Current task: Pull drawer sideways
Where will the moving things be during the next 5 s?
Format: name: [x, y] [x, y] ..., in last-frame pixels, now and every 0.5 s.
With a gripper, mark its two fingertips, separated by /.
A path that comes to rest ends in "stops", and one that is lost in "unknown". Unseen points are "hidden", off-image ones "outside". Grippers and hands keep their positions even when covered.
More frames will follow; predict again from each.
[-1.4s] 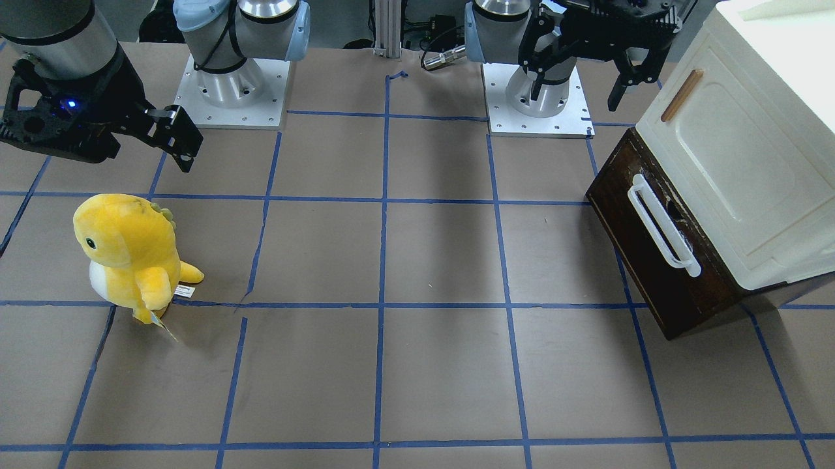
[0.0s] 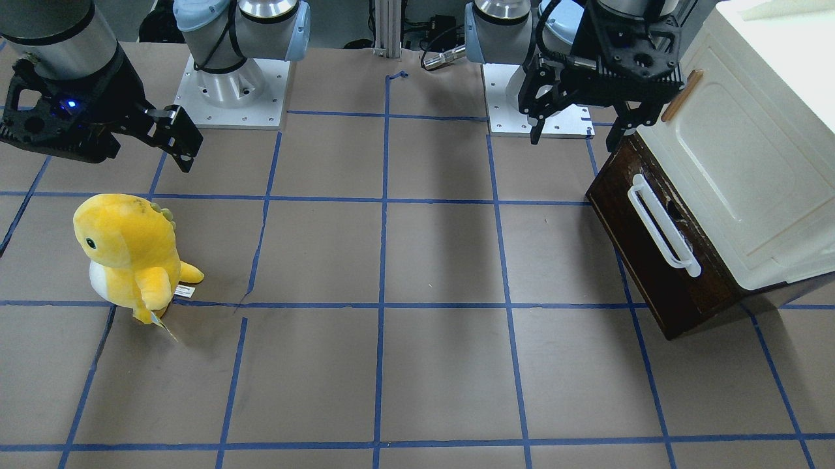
robot's left gripper: [614, 118]/[544, 115] [576, 134]/[508, 137] [538, 154]/[478, 172] [575, 166]/[526, 195] [633, 172]/[590, 203] [659, 190]/[619, 215] [683, 192]/[648, 216] [682, 192]/[650, 215] [682, 190]/[655, 209] [682, 190]/[659, 206] [683, 191]/[662, 206]

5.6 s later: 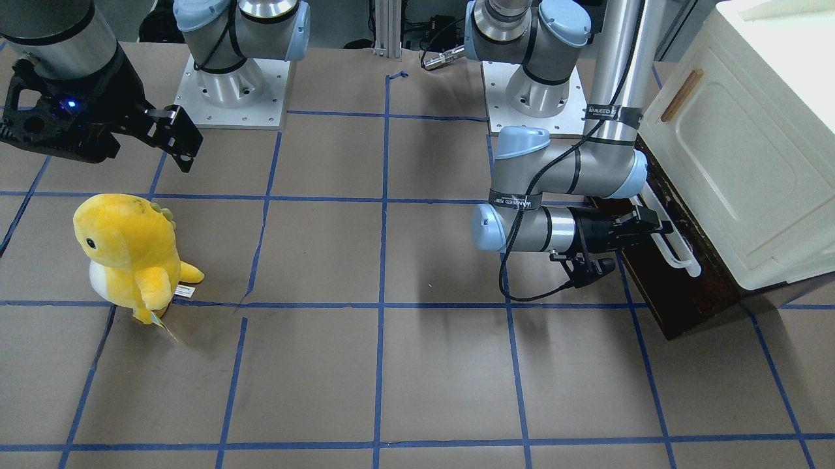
dark brown drawer with white handle: [715, 219] [715, 219] [715, 219] [715, 219] [715, 219] [714, 221] [705, 222] [694, 225] [684, 227] [674, 230] [667, 232]
robot's left gripper: [682, 194]/[666, 206] [681, 196]/[669, 204] [680, 198]/[671, 204] [679, 199]/[672, 204] [679, 201]/[672, 206] [679, 204]/[672, 209] [668, 207]/[661, 212] [656, 210]/[649, 215] [643, 215]/[636, 220] [632, 220]/[626, 224] [626, 223]/[619, 228]

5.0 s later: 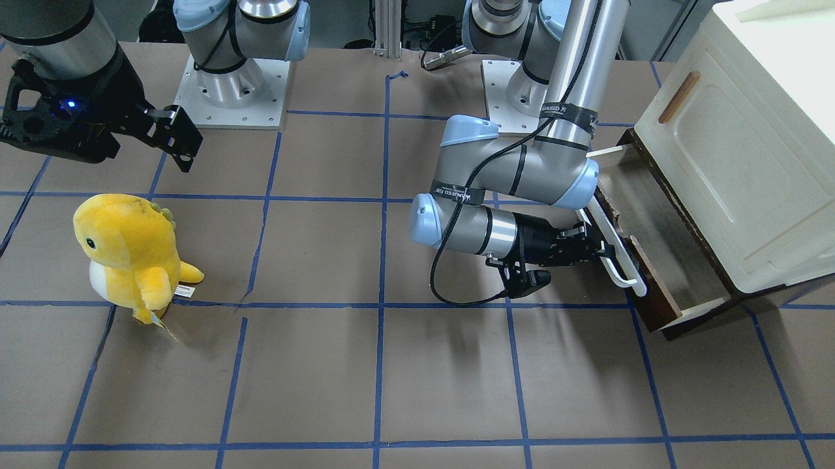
robot's left gripper: [626, 223]/[619, 228] [622, 224]/[615, 228] [622, 223]/[614, 228] [622, 224]/[614, 229] [622, 221]/[608, 230] [614, 210]/[576, 231] [577, 200]/[524, 214] [575, 149]/[511, 158] [595, 118]/[530, 122] [586, 111]/[521, 109] [592, 105]/[526, 102]

